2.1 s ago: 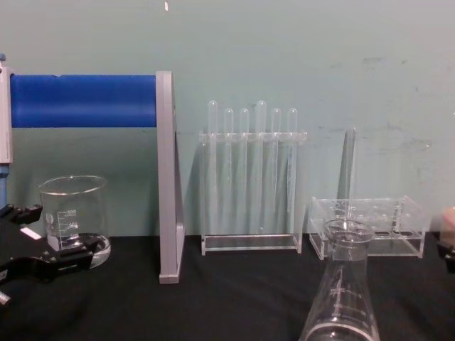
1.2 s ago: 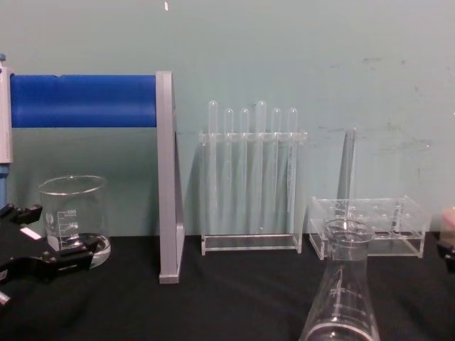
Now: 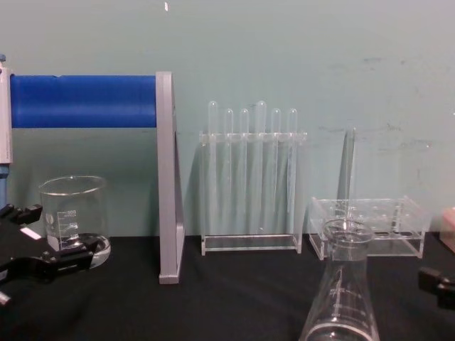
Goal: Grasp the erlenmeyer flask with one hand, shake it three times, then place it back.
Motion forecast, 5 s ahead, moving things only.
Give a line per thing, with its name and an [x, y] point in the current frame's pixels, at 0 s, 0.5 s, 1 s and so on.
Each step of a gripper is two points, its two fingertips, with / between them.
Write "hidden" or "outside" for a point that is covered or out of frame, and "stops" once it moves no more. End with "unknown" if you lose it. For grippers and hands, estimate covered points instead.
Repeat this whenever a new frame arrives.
glass erlenmeyer flask: [342, 311] [342, 311] [342, 311] [342, 311] [342, 311] [342, 311] [344, 310] [349, 283] [345, 260] [335, 249] [304, 258]
robot's right gripper: [423, 273]/outside [379, 280]/[425, 247] [333, 278]/[380, 245] [311, 262]/[359, 234] [310, 257]/[358, 229] [315, 253]/[352, 232] [324, 249]/[345, 236] [328, 227]/[351, 216] [338, 167]/[362, 157] [335, 165]/[358, 155] [282, 186]/[307, 174]

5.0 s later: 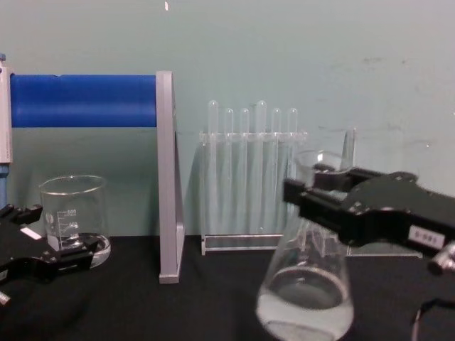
glass erlenmeyer flask: [309, 255] [302, 260] [315, 249] [361, 229] [396, 214] [359, 231] [317, 253] [291, 273] [294, 274] [356, 237] [387, 217]
robot's right gripper: [289, 184]/[313, 171] [238, 205]/[266, 189] [279, 187]/[304, 175] [355, 161]/[379, 152] [387, 154]/[412, 146] [342, 166]/[366, 157] [285, 185]/[310, 173] [247, 209]/[273, 193] [265, 204]/[290, 189] [345, 167]/[370, 157] [389, 151]/[414, 144]

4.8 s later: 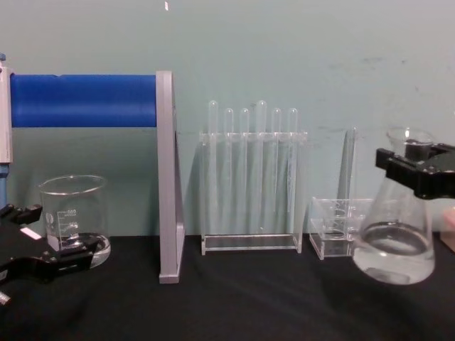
glass erlenmeyer flask: [397, 212] [365, 226] [332, 241] [301, 256] [285, 273] [317, 251] [376, 219] [411, 205] [392, 216] [364, 235] [354, 252]
robot's right gripper: [383, 153]/[407, 146] [377, 155]/[401, 147] [323, 168]/[348, 159] [283, 183]/[308, 172] [262, 198]/[288, 184] [303, 177]/[327, 166] [367, 152]/[391, 144] [404, 145]/[429, 138] [385, 154]/[409, 147] [341, 171]/[365, 162] [333, 179]/[357, 170]

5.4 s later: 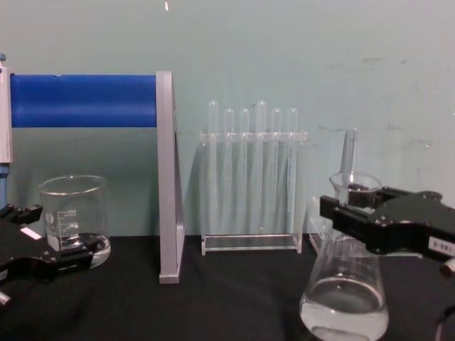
glass erlenmeyer flask: [347, 266] [340, 287] [336, 303] [336, 310] [336, 313] [338, 313] stops
robot's right gripper: [326, 201]/[350, 191] [316, 226]/[339, 214] [312, 241]/[336, 229] [311, 250]/[334, 238] [311, 252]/[335, 240] [309, 253]/[337, 238] [298, 259]/[348, 233] [308, 270]/[358, 241] [364, 297]/[410, 261] [416, 257]/outside [424, 216]/outside

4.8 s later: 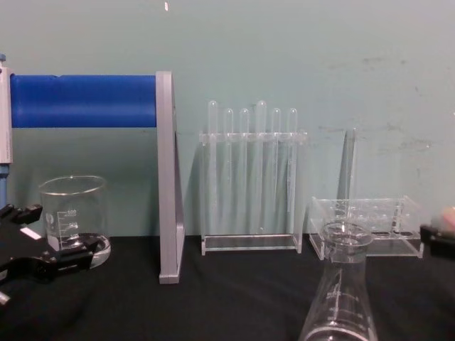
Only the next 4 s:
robot's right gripper: [426, 227]/outside [419, 217]/outside [414, 228]/outside stops

